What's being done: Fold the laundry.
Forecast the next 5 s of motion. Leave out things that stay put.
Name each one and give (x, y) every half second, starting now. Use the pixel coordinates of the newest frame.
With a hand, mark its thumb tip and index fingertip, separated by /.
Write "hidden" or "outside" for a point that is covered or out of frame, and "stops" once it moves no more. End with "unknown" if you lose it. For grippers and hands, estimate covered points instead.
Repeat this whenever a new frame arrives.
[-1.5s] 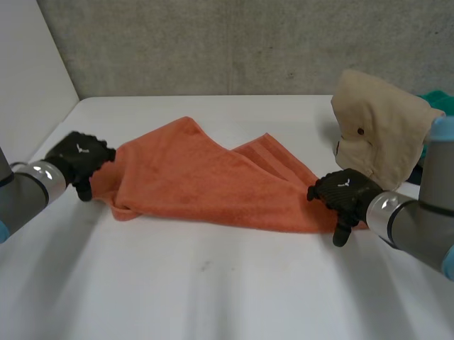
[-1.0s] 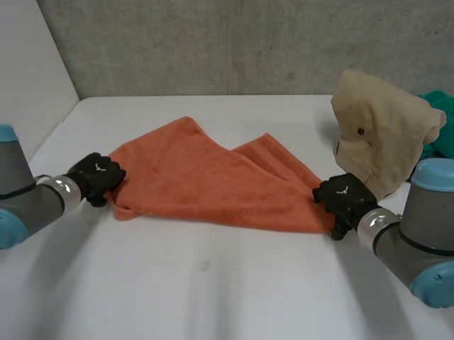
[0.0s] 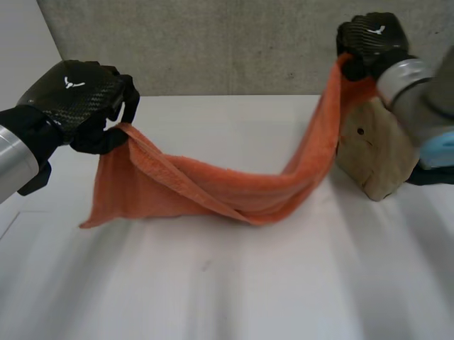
orange towel: (227, 174) (202, 174) (177, 174) (218, 204) (233, 206) (232, 190) (231, 177) (234, 176) (237, 214) (234, 117) (230, 90)
folded beige shorts: (382, 130) (382, 130) (382, 130) (382, 130) (380, 130) (378, 132) (376, 132) (376, 132) (376, 132) (376, 132) (366, 140)
left robot hand: (123, 137)/(127, 121) (137, 87)/(140, 70) (152, 37)/(154, 18) (132, 129)/(135, 118) (118, 176)/(124, 159) (109, 193)/(119, 161) (104, 206)/(117, 167) (115, 207)/(123, 189) (87, 240)/(109, 221) (75, 102)/(86, 89) (73, 115)/(79, 100)
right robot hand: (347, 70)/(340, 55) (308, 152)/(304, 124) (268, 234)/(267, 194) (341, 203)/(329, 183) (370, 196)/(356, 183) (370, 205)/(358, 191) (370, 211)/(361, 197) (371, 207)/(364, 193) (399, 262)/(378, 250) (390, 119)/(375, 103) (382, 121)/(371, 105)

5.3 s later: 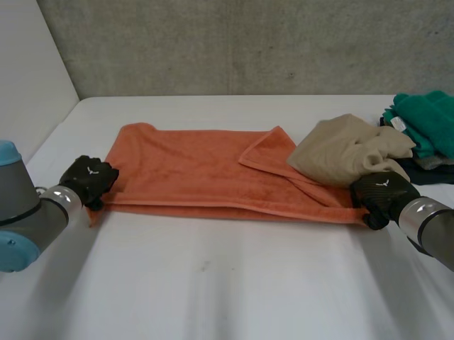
orange towel: (223, 177) (223, 178) (229, 194) (236, 214) (243, 235) (245, 239) stops
folded beige shorts: (350, 152) (350, 153) (355, 154) (362, 154) (368, 154) (360, 176) (360, 171) (408, 60) (420, 81) (429, 98) (430, 102)
left robot hand: (98, 206)/(107, 191) (112, 210)/(125, 183) (107, 218)/(121, 192) (97, 226)/(111, 205) (88, 234)/(102, 218) (89, 227)/(98, 215) (92, 213)/(106, 193) (96, 205)/(111, 183) (105, 205)/(120, 182) (112, 204)/(128, 178) (107, 205)/(129, 168)
right robot hand: (367, 220)/(357, 206) (367, 218)/(357, 204) (374, 220)/(355, 194) (383, 223)/(353, 182) (392, 225)/(351, 171) (384, 178)/(354, 118) (375, 220)/(353, 174) outside outside outside outside

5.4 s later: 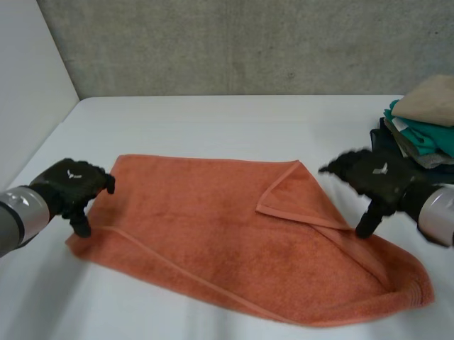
orange towel: (245, 239) (245, 239) (246, 219) (247, 200) (248, 181) stops
left robot hand: (84, 233)/(111, 191) (79, 236)/(106, 195) (100, 243)/(124, 202) (121, 250)/(143, 209) (141, 257)/(162, 215) (155, 249)/(173, 204) (166, 246)/(184, 196) (149, 237)/(162, 196) (132, 224)/(147, 185) (151, 240)/(167, 195) (148, 236)/(161, 199)
right robot hand: (361, 233)/(321, 171) (304, 225)/(289, 181) (328, 229)/(311, 185) (351, 233)/(334, 188) (375, 237)/(357, 191) (375, 219)/(361, 183) (375, 212)/(361, 171) (371, 223)/(354, 180) (366, 226)/(350, 185) (369, 208)/(358, 179) (391, 185)/(385, 170)

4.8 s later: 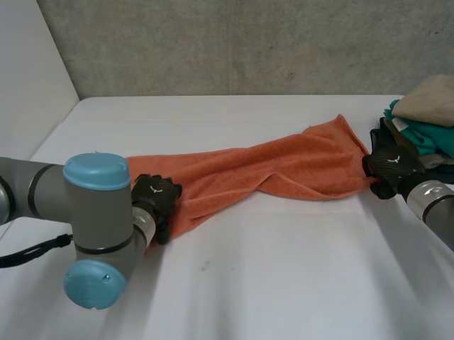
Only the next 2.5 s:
orange towel: (245, 178) (245, 184) (248, 205) (244, 210) (240, 216) (238, 220)
left robot hand: (162, 241)/(177, 197) (127, 228)/(138, 202) (95, 229)/(113, 209) (77, 243)/(101, 221) (60, 256)/(89, 233) (49, 263)/(82, 241)
right robot hand: (375, 189)/(368, 174) (416, 178)/(411, 164) (422, 244)/(397, 225) (423, 253)/(397, 235) (423, 262)/(396, 245) (423, 267)/(396, 251)

